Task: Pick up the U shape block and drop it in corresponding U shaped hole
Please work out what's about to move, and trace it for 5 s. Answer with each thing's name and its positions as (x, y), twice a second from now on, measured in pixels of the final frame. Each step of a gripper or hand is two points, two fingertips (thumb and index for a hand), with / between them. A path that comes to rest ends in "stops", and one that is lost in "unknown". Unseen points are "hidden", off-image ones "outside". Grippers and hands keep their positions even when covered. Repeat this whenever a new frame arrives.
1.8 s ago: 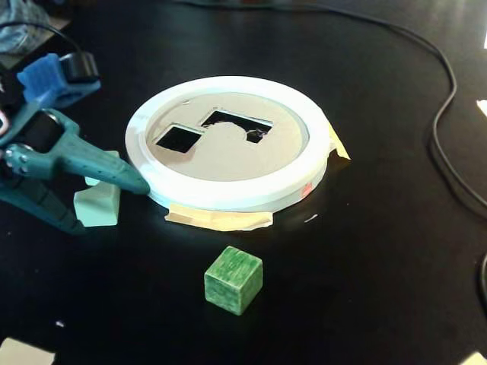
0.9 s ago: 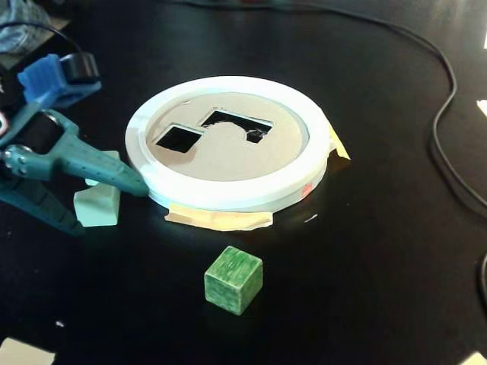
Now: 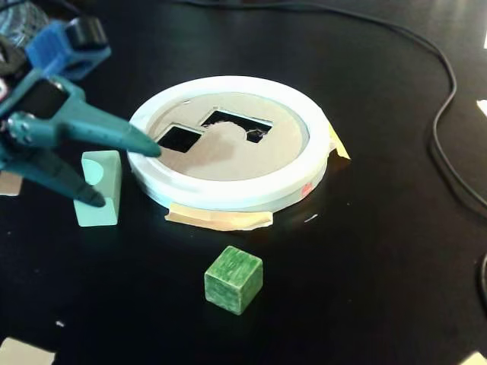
mint green U-shaped block: (99, 189) (99, 189) (99, 189) (99, 189) (99, 189) (99, 189) (99, 189) (96, 189) (94, 190) (89, 192) (84, 193)
gripper: (108, 207)/(166, 193) (116, 167)/(159, 167) (111, 84)/(93, 151) (106, 93)/(48, 150) (132, 128)/(67, 174) (125, 157)/(52, 195) (108, 171)/(32, 205) (99, 177)/(33, 206) (94, 183)/(46, 203) (85, 187)/(65, 195) (80, 189)/(70, 193)

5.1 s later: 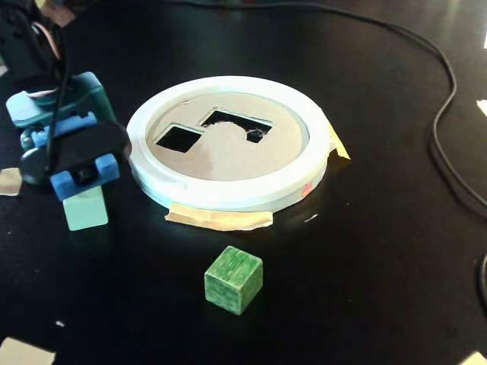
mint green U-shaped block: (84, 193) (84, 196) (111, 151) (148, 122) (193, 104) (213, 101) (227, 102) (232, 108) (234, 115) stops
human hand: outside outside outside outside (37, 45)/(67, 22) (37, 45)/(67, 22) (37, 45)/(68, 22) (37, 45)/(68, 22) (37, 45)/(68, 22) (33, 48)/(65, 24) (29, 51)/(63, 26)
gripper: (80, 189)/(70, 193) (80, 188)/(80, 188) (119, 151)/(119, 151) (156, 116)/(156, 116) (195, 99)/(195, 99) (204, 98)/(204, 98) (217, 100)/(217, 101) (223, 110)/(223, 110) (223, 112)/(215, 136) (202, 86)/(189, 116) (164, 51)/(168, 78)

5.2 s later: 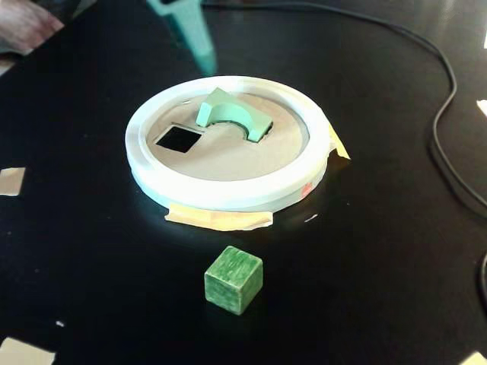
human hand: (27, 52)/(62, 27) (27, 53)/(62, 27) (26, 54)/(64, 25) (26, 54)/(63, 26) (25, 55)/(57, 30) (23, 56)/(52, 33) (21, 58)/(46, 38) (21, 58)/(44, 38) (20, 57)/(41, 41) (20, 57)/(37, 45) outside
gripper: (171, 56)/(196, 79) (185, 55)/(226, 66) (196, 59)/(237, 64) (204, 70)/(239, 67) (196, 92)/(230, 91) (201, 105)/(234, 105) (206, 108)/(239, 108) (213, 119)/(246, 120) (206, 103)/(238, 103) (145, 110)/(179, 107) (75, 183)/(109, 178)

